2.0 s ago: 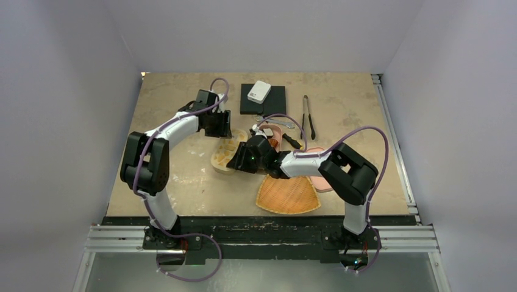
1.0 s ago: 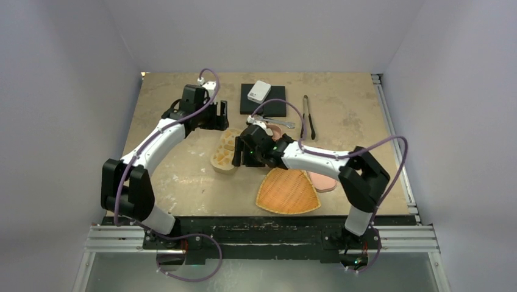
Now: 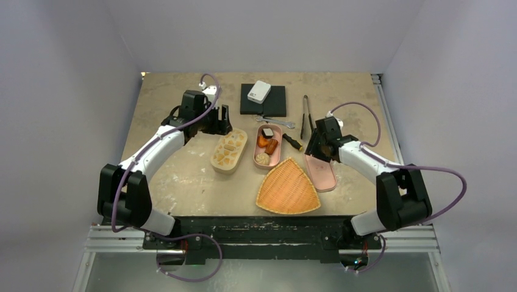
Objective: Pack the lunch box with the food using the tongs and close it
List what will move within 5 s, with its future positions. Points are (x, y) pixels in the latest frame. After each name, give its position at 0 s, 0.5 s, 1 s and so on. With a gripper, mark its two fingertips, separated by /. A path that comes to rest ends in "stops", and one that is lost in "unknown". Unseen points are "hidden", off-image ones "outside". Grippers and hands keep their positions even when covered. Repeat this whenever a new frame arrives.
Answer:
pink patterned lunch box lid: (320, 169) (320, 169) (316, 172) (315, 167) (314, 149) (304, 137) (288, 136) (278, 136) (271, 137) (268, 137) (276, 131)
robot's left gripper: (216, 126)/(232, 129) (217, 127)/(232, 129) (217, 127)/(232, 129) (217, 127)/(232, 129) (241, 134)/(253, 140) (268, 142)/(280, 153) (276, 151)/(278, 152) (269, 150)/(271, 151) (262, 154)/(264, 155) (262, 153)/(268, 156) (271, 151)/(291, 167)
robot's right gripper: (307, 152)/(317, 156) (305, 155)/(313, 157) (301, 155)/(309, 156) (304, 152)/(305, 152) (315, 127)/(315, 127) (296, 114)/(296, 114) (283, 117)/(283, 117) (276, 118)/(283, 120) (272, 125)/(277, 128) (273, 125)/(273, 125) (279, 123)/(280, 124)

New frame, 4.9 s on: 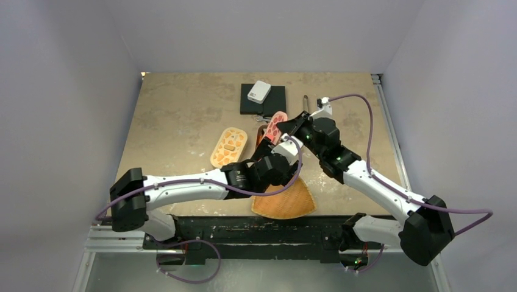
pink patterned lunch box lid: (273, 133) (283, 125) (276, 134) (272, 140) (271, 140) (268, 132) (271, 133) (276, 139) (272, 143) (270, 143) (268, 141)
robot's left gripper: (269, 151)/(289, 166) (265, 152)/(283, 169) (247, 130)/(261, 145) (257, 146)/(261, 159) (261, 155)/(261, 156) (260, 148)/(260, 149) (259, 146)/(260, 147) (246, 138)/(260, 143) (248, 141)/(262, 143) stops
robot's right gripper: (278, 124)/(279, 124) (297, 110)/(298, 111) (281, 123)/(282, 122) (281, 133)/(281, 131) (279, 133)/(279, 132) (275, 139)/(276, 132) (276, 136)/(277, 135) (281, 138)/(282, 138) (277, 141)/(277, 142) (274, 141)/(274, 142) (272, 139)/(272, 140)

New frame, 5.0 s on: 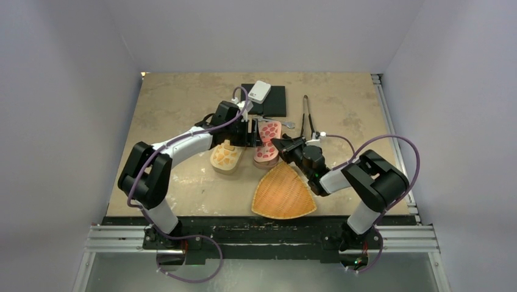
robot's left gripper: (249, 144)/(263, 144) (250, 146)/(261, 146) (252, 146)/(260, 145) (253, 147)/(259, 147) (253, 148)/(259, 147) (253, 148)/(260, 148) (254, 149)/(263, 149) stops
robot's right gripper: (272, 139)/(272, 141) (270, 139)/(270, 141) (269, 140)/(270, 141) (269, 143)/(271, 147) (275, 139)/(278, 144) (276, 143)/(281, 148) (277, 143)/(279, 145) (276, 143)/(279, 145) (278, 145)/(279, 147) (280, 147)/(281, 149) (282, 145)/(283, 146)

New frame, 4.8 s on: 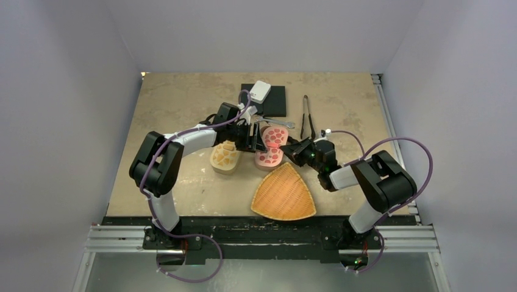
robot's right gripper: (281, 147)/(282, 148) (283, 142)/(283, 143) (279, 142)/(280, 143) (279, 144)/(280, 145) (279, 144)/(279, 145) (278, 143)/(279, 144) (279, 142)/(279, 144) (277, 143)/(278, 144) (277, 144)/(278, 145) (278, 141)/(282, 145) (276, 136)/(282, 140)

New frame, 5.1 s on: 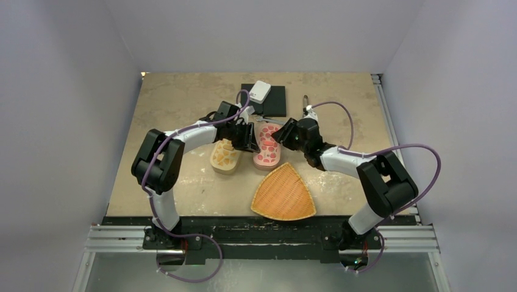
robot's right gripper: (273, 134)/(279, 138) (279, 137)/(287, 140) (278, 137)/(282, 138) (275, 136)/(279, 137) (274, 138)/(279, 140) (275, 146)/(281, 148) (277, 155)/(285, 157) (276, 156)/(281, 158) (275, 156)/(281, 157) (283, 135)/(293, 137) (275, 132)/(286, 133)

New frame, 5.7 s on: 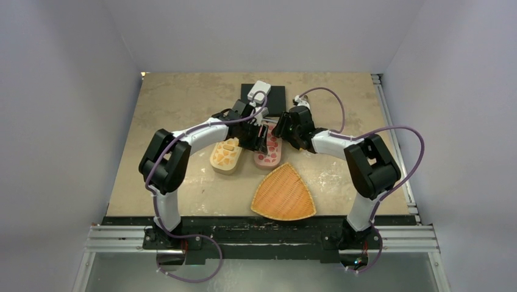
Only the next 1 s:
robot's left gripper: (257, 150)/(267, 153) (241, 130)/(258, 134) (182, 122)/(202, 119)
robot's right gripper: (274, 132)/(283, 135) (273, 128)/(290, 131) (306, 108)/(326, 113)

